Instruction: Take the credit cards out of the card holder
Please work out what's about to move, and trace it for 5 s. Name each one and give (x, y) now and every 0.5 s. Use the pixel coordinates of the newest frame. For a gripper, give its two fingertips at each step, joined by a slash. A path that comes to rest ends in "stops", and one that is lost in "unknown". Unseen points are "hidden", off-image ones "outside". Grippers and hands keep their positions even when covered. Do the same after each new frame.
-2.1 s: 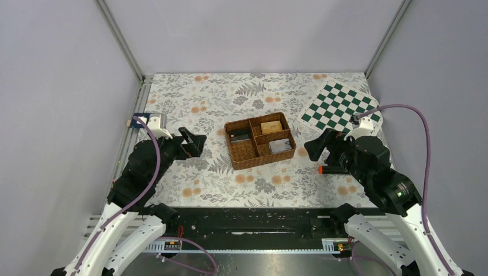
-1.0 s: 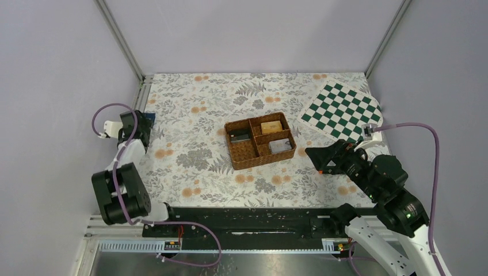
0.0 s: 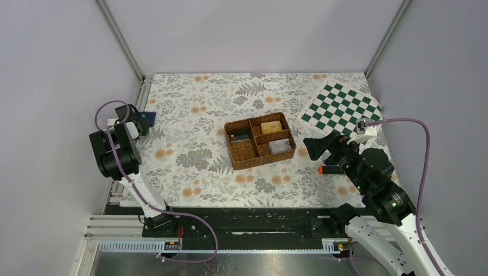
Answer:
blue card holder: (146, 119) (160, 129) (181, 148) (191, 162) (191, 164) (191, 164) (191, 164) (192, 164) (193, 164) (195, 165) (198, 168)
robot's left gripper: (148, 126)/(148, 125) (154, 128)/(154, 128) (182, 158)/(182, 158) (185, 175)/(190, 164) (171, 169)/(175, 158) (170, 171)/(172, 161) (175, 169)/(176, 162) (179, 166)/(180, 161) (182, 166)/(183, 161) (183, 165)/(184, 160) (187, 165)/(188, 160)
robot's right gripper: (305, 138)/(322, 139) (309, 140)/(325, 142) (309, 149)/(326, 150) (283, 149)/(294, 151) (235, 137)/(246, 135) (201, 150)/(211, 143) (193, 159)/(201, 151) (191, 163)/(198, 153) (194, 160)/(200, 152) (194, 161)/(201, 153) (198, 164)/(205, 156)

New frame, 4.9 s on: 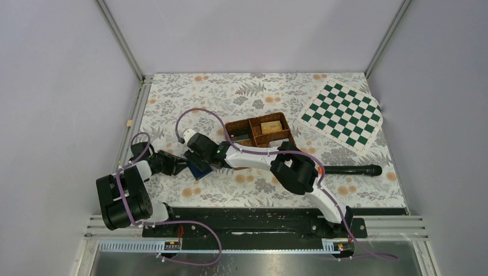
robot's left gripper: (187, 164)/(188, 160) (185, 166)/(186, 162) (188, 166)/(188, 165) (190, 166)/(190, 165) (191, 168)/(191, 167) (191, 165)/(191, 165) (196, 166)/(196, 166) (193, 167)/(193, 165) (183, 166)/(184, 162) (181, 168)/(183, 163) (184, 170)/(187, 162)
robot's right gripper: (198, 164)/(205, 156) (200, 166)/(207, 159) (200, 167)/(209, 160) (201, 167)/(210, 160) (203, 169)/(212, 163) (206, 166)/(207, 165) (209, 166)/(209, 166) (212, 166)/(215, 164) (200, 167)/(213, 159) (202, 170)/(211, 164) (210, 167)/(210, 167)

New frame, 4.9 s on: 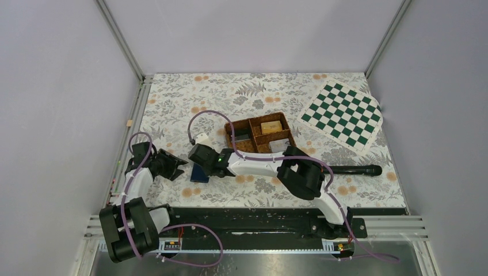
blue card holder: (201, 172) (204, 174) (204, 175) (210, 176) (210, 176) (210, 176) (210, 178) (212, 178) (213, 180) (222, 182) (231, 184)
robot's left gripper: (183, 170)/(186, 162) (188, 172)/(197, 161) (190, 177)/(200, 164) (190, 174)/(200, 162) (192, 172)/(202, 161) (197, 172)/(206, 162) (199, 172)/(209, 163) (199, 170)/(208, 163) (197, 169)/(203, 163) (197, 171)/(201, 167) (200, 162)/(208, 157)
robot's right gripper: (210, 167)/(210, 167) (207, 162)/(207, 162) (209, 164)/(209, 164) (211, 164)/(211, 164) (211, 164)/(211, 164) (211, 164)/(211, 164) (213, 165)/(213, 165) (213, 164)/(213, 164) (221, 169)/(221, 169) (229, 171)/(229, 171) (238, 175)/(238, 175)

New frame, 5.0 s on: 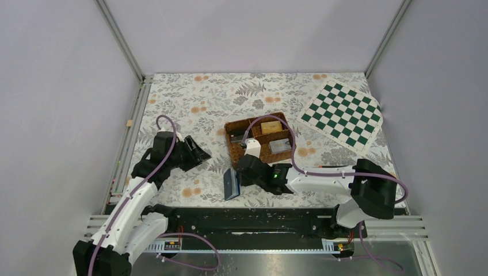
blue card holder: (232, 184) (236, 185) (241, 186) stops
robot's left gripper: (202, 161)/(210, 156) (231, 174)/(238, 171) (224, 181)/(231, 179) (230, 183)/(243, 182) (232, 183)/(239, 183) (224, 185)/(229, 184) (220, 189)/(226, 188) (220, 189)/(226, 189) (219, 193)/(225, 193) stops
robot's right gripper: (239, 175)/(239, 175) (242, 174)/(242, 174) (248, 176)/(248, 176) (250, 175)/(250, 175) (253, 177)/(253, 177) (262, 182)/(262, 182) (262, 182)/(263, 182) (258, 183)/(266, 182) (256, 181)/(261, 180) (249, 186)/(254, 185) (251, 192)/(260, 191)

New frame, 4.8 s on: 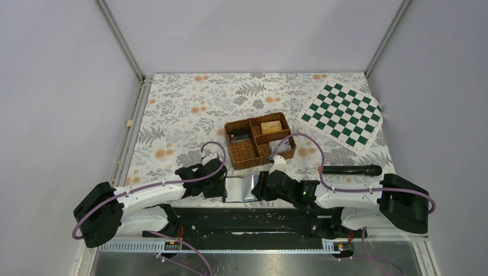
robot's right gripper: (252, 191)/(259, 190) (248, 192)/(256, 192) (243, 192)/(251, 190) (239, 191)/(246, 189) (244, 190)/(247, 190) (246, 190)/(247, 190) (243, 189)/(246, 189) (235, 188)/(239, 187) (230, 186)/(234, 186) (228, 184)/(233, 184) (226, 182)/(231, 182)

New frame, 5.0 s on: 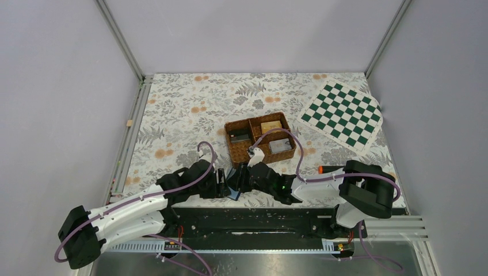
blue card holder: (234, 185) (232, 181) (235, 182) (239, 185) stops
robot's left gripper: (218, 192)/(230, 192) (222, 189)/(225, 189) (225, 191)/(226, 191) (233, 198)/(234, 198) (220, 197)/(227, 194) (230, 182)/(236, 181) (227, 179)/(232, 177) (230, 188)/(233, 187) (223, 195)/(226, 194) stops
robot's right gripper: (226, 182)/(231, 182) (225, 182)/(230, 182) (233, 183)/(238, 183) (242, 188)/(246, 187) (243, 192)/(247, 191) (244, 190)/(247, 189) (234, 187)/(237, 186) (234, 189)/(237, 188) (243, 187)/(247, 186) stops

